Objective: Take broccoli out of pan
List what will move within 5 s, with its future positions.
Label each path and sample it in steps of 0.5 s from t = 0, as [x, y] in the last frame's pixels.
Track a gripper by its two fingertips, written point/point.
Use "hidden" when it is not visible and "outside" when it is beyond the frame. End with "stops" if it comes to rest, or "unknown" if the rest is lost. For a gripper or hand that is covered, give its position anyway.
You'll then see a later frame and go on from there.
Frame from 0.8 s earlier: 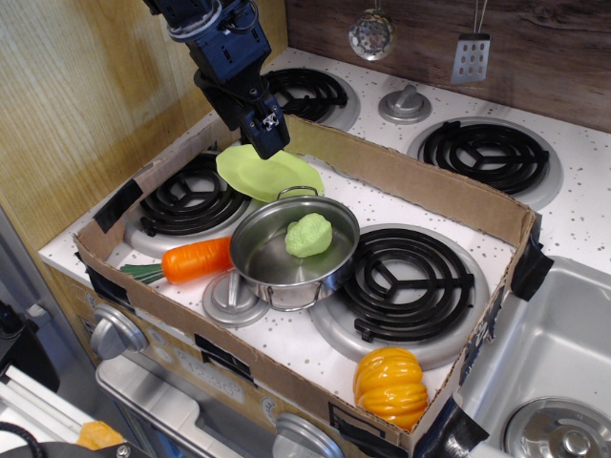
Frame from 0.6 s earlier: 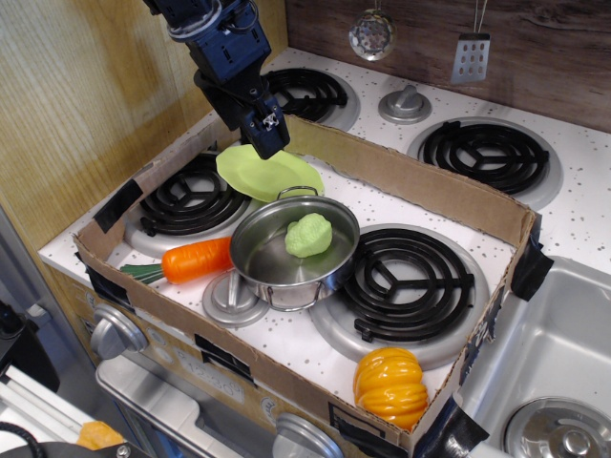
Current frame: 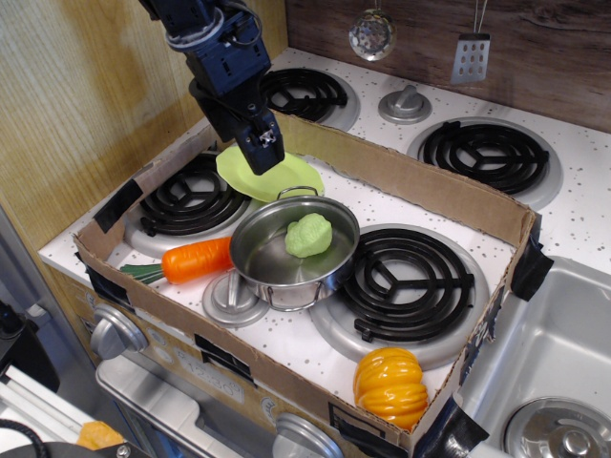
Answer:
green toy broccoli: [308, 236] [308, 236] [308, 236] [308, 234] [306, 233] [321, 220] [348, 197] [374, 173] [380, 190] [384, 203] [388, 205]
black robot gripper: [269, 169]/[256, 147] [295, 231]/[283, 201] [306, 251]/[296, 215] [313, 264]/[300, 223] [312, 269]/[300, 229] [324, 254]/[316, 219] [347, 228]/[342, 196] [371, 203]/[368, 174] [378, 217]/[375, 188] [379, 217]/[375, 185] [382, 197]/[376, 163]

